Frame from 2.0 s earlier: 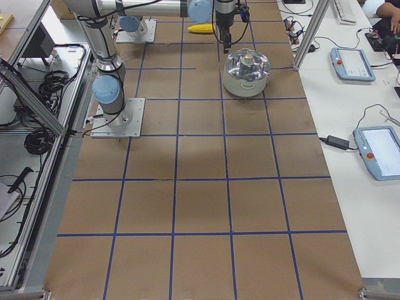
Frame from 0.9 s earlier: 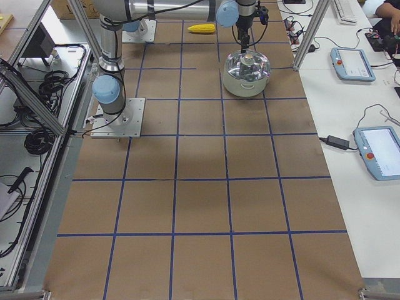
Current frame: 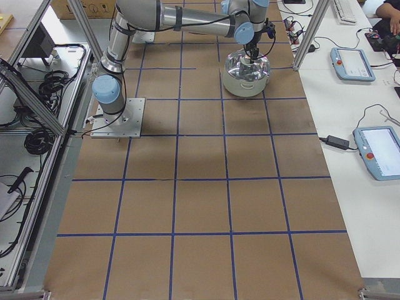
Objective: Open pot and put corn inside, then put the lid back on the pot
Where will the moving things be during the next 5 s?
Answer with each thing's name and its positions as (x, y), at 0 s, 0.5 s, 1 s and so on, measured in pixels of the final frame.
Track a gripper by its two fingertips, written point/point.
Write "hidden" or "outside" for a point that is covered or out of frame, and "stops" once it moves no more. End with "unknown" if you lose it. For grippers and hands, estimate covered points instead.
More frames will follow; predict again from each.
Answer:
glass pot lid: (248, 64) (248, 64) (244, 62) (240, 59) (235, 55) (232, 61) (230, 68) (229, 73) (229, 73) (229, 70) (230, 68)
yellow corn cob: hidden hidden hidden hidden (202, 29) (209, 28) (218, 27) (228, 30) (245, 46) (248, 56) (249, 65)
robot's left gripper: outside outside/(208, 5) (206, 9)/(207, 16) (205, 21)/(205, 28) (205, 25)/(205, 30) (210, 22)/(210, 25) (224, 18)/(224, 22) (238, 25)/(239, 27) (250, 42)/(250, 45) (252, 52)/(253, 54) (253, 50)/(256, 58)
robot's right gripper: (248, 51)/(252, 62) (247, 54)/(250, 63) (248, 55)/(250, 61) (245, 42)/(247, 49) (236, 42)/(238, 49) (229, 58)/(231, 66) (230, 61)/(231, 69) (230, 61)/(231, 69) (230, 61)/(231, 69) (230, 59)/(232, 67) (230, 54)/(232, 62)

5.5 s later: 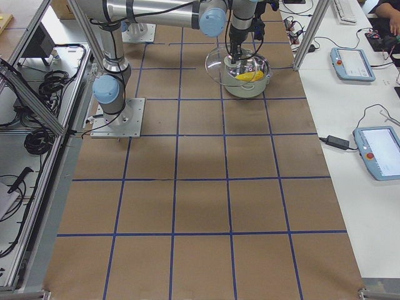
glass pot lid: (231, 66) (239, 62) (241, 62) (242, 62) (244, 62) (246, 63) stops
robot's left gripper: (255, 30)/(257, 38) outside/(237, 7) outside stops
robot's right gripper: (232, 55)/(233, 63) (238, 52)/(240, 59) (243, 51)/(246, 57) (243, 50)/(246, 57) (243, 52)/(247, 58) (246, 53)/(249, 59) (247, 54)/(250, 60) (247, 54)/(250, 60) (248, 54)/(251, 61) (250, 53)/(253, 61) (250, 47)/(255, 58)

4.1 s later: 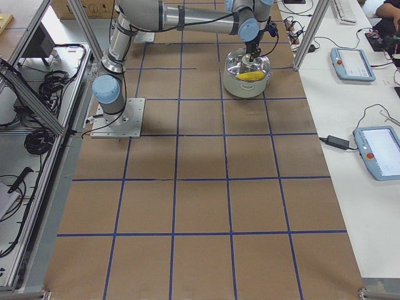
robot's right gripper: (248, 54)/(251, 61) (250, 53)/(254, 61) (249, 46)/(255, 57) (243, 37)/(248, 48) (234, 31)/(239, 43) (225, 37)/(230, 49) stops

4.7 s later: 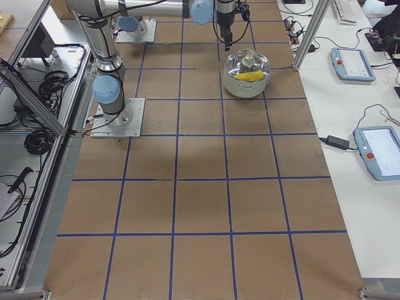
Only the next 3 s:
robot's right gripper: (223, 38)/(227, 50) (222, 38)/(226, 51) (216, 42)/(219, 55) (213, 44)/(216, 56) stops

